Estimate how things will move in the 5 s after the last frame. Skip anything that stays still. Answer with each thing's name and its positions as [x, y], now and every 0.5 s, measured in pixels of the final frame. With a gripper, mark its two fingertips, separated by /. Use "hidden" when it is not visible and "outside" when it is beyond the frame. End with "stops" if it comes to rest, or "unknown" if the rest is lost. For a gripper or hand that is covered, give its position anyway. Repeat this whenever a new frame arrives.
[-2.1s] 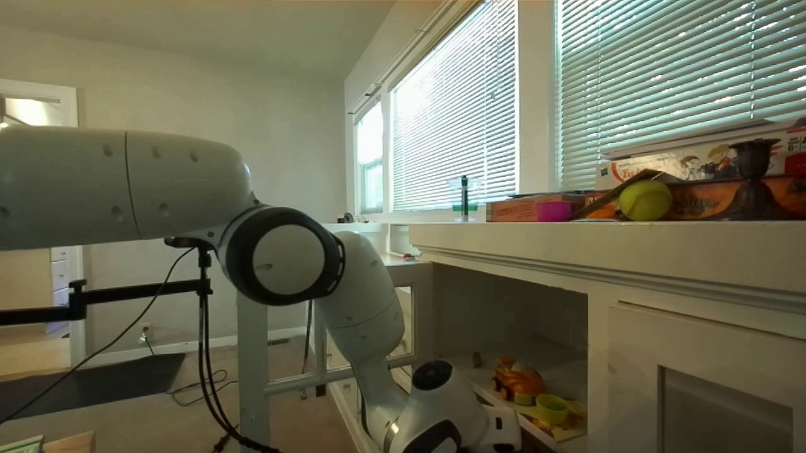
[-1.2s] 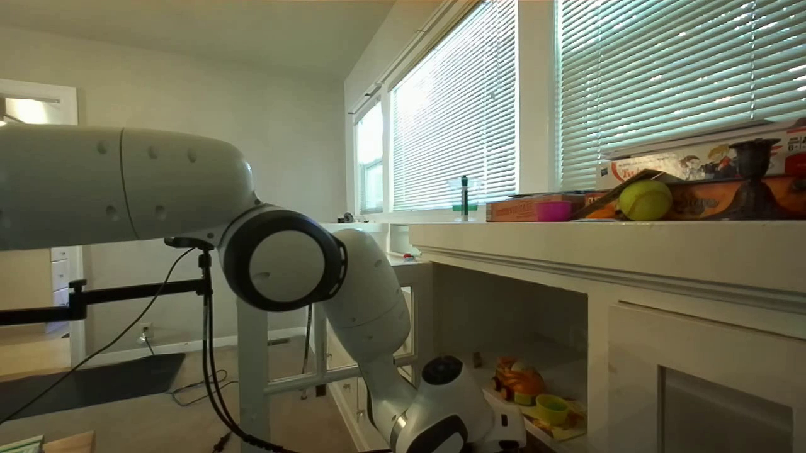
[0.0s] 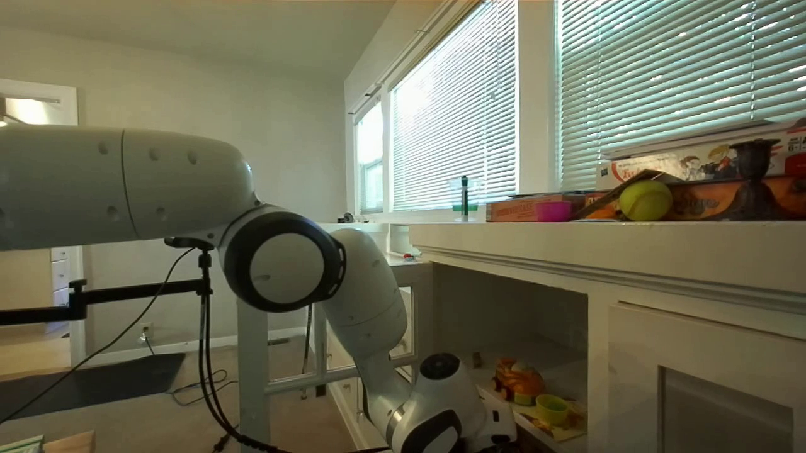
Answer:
gripper: outside outside outside/[458, 442] outside/[459, 442] outside/[471, 451] outside [472, 445]/[472, 445] [469, 440]/[461, 437] [482, 444]/[456, 434] [494, 451]/[462, 438] outside/[461, 440]

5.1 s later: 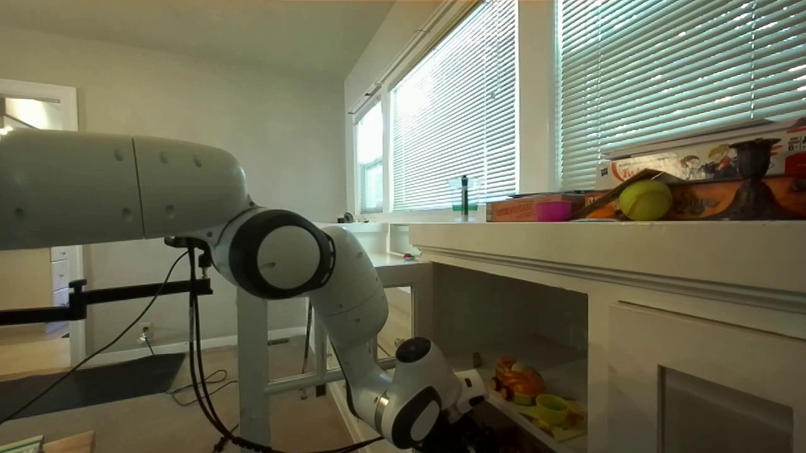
gripper: outside/[460, 440] outside/[460, 443] outside/[471, 451] outside outside/[471, 450] outside/[459, 443] outside/[454, 440] outside/[461, 447] outside/[470, 452] [472, 451]/[472, 451] [468, 446]/[465, 445]

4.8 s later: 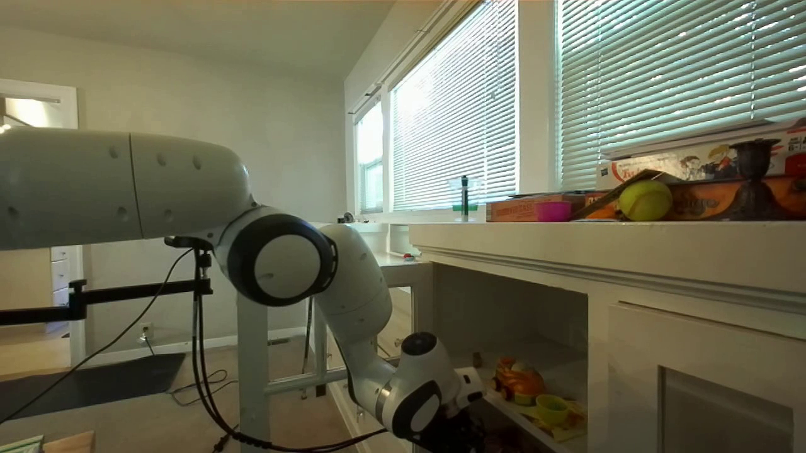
white printed towel: [509, 445] [509, 445] [509, 445] [509, 445] [509, 445] [508, 445] [503, 443] [498, 442] [493, 441] [488, 442] [483, 444]
gripper: [468, 447]/[467, 447] [476, 448]/[462, 443] [486, 447]/[455, 436] [485, 447]/[457, 438] [478, 446]/[468, 443] [475, 446]/[474, 446] [464, 432]/[464, 432] [474, 417]/[474, 417] [476, 408]/[476, 408] [463, 418]/[463, 418] [448, 424]/[448, 424]

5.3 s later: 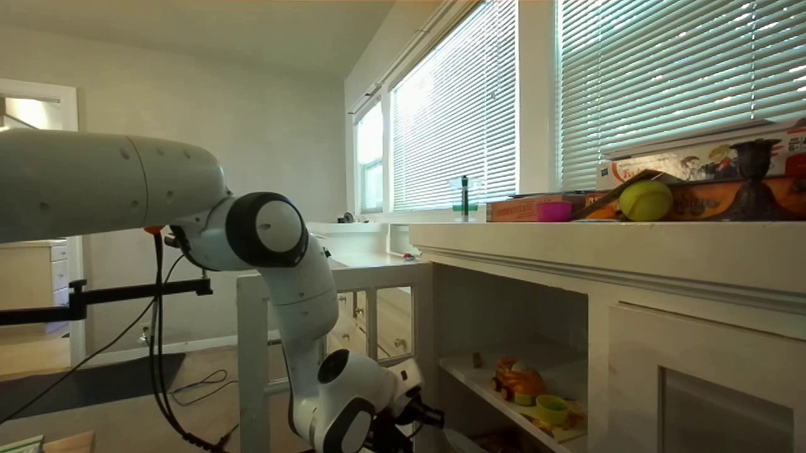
white printed towel: [480, 444] [480, 444] [486, 444] [487, 444] [484, 444] [479, 444] [472, 442] [464, 434] stops
gripper: [441, 423]/[440, 423] [441, 422]/[441, 422] [460, 423]/[459, 423] [460, 423]/[460, 423] [449, 424]/[449, 424] [432, 427]/[432, 426] [431, 414]/[430, 414] [417, 390]/[417, 390] [410, 386]/[410, 386] stops

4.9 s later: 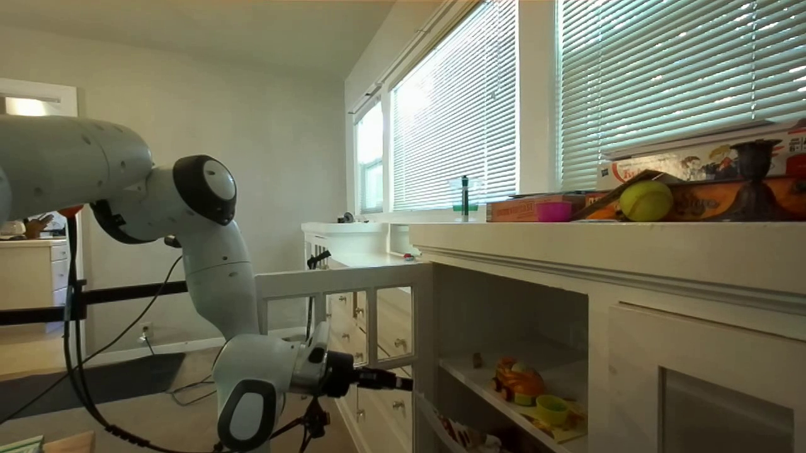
white printed towel: [458, 433] [458, 434] [456, 435] [451, 436] [454, 438] [459, 427] [464, 416] [466, 405] [460, 392] [455, 379] [453, 367]
gripper: [411, 386]/[411, 386] [411, 387]/[411, 387] [411, 392]/[411, 392] [405, 394]/[405, 394] [413, 406]/[413, 406] [426, 405]/[426, 405] [435, 368]/[435, 368] [441, 305]/[441, 305] [436, 244]/[436, 245] [431, 228]/[431, 228] [433, 227]/[433, 227]

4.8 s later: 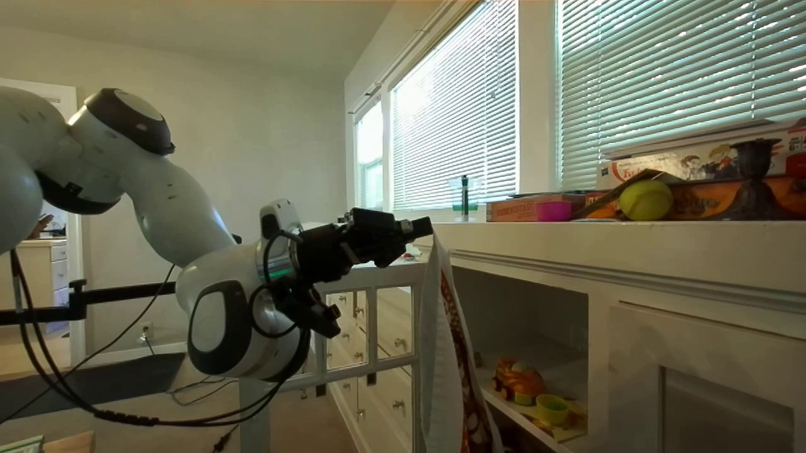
white printed towel: [452, 371] [453, 362] [456, 331] [459, 296] [476, 291] [468, 292] [464, 287] [482, 279] [473, 265] [448, 268] [452, 264]
gripper: [432, 229]/[432, 229] [436, 212]/[436, 212] [456, 137]/[457, 137] [463, 48]/[463, 49] [463, 23]/[463, 24] [464, 26]/[464, 26] [465, 15]/[465, 15] outside outside [460, 2]/[460, 3] [452, 20]/[452, 20]

